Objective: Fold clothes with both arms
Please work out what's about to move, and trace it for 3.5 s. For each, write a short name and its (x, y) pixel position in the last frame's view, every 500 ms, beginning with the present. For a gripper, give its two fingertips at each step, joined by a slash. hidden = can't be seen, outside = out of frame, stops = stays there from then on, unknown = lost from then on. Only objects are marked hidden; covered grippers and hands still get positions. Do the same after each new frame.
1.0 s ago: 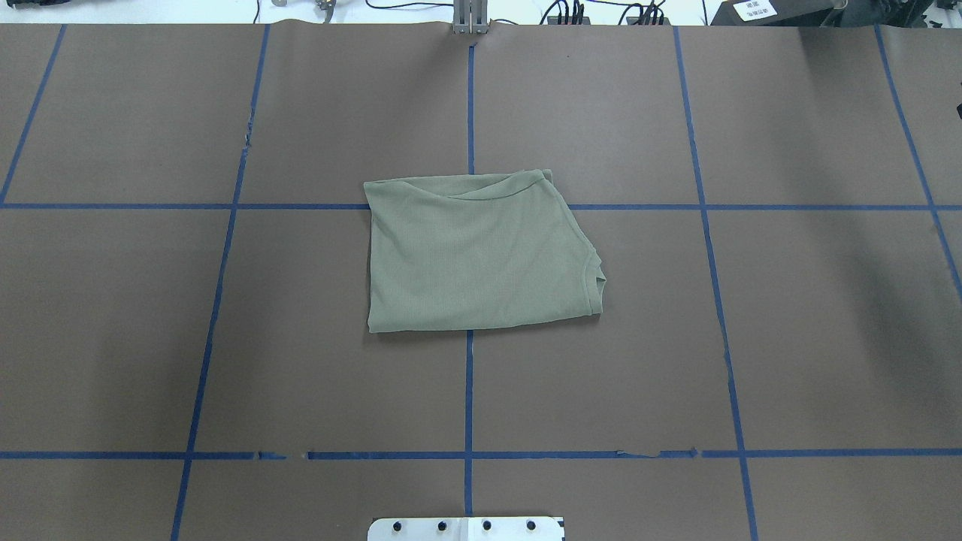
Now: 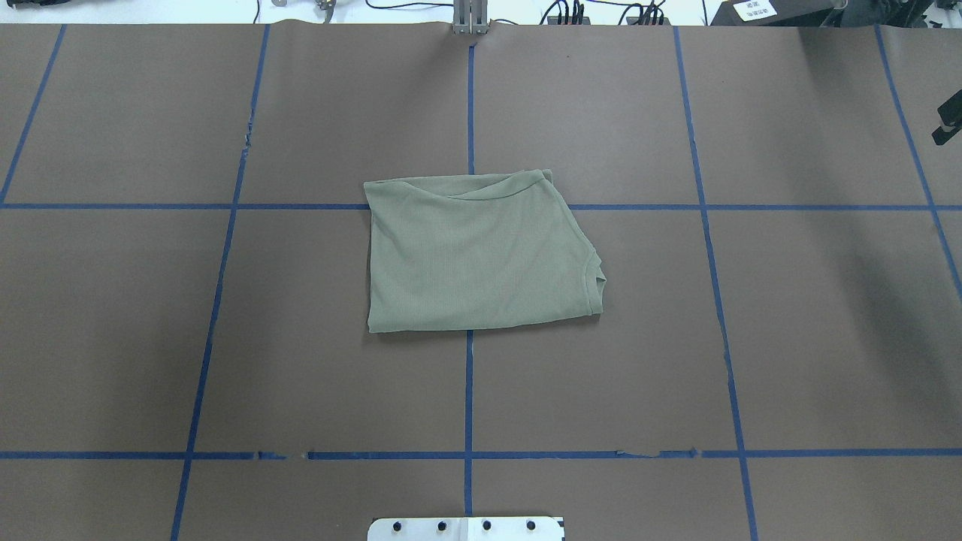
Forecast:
robot's right gripper: (938, 141)/outside (938, 146)/outside (934, 148)/outside (943, 164)/outside (947, 170)/outside (955, 179)/outside outside outside

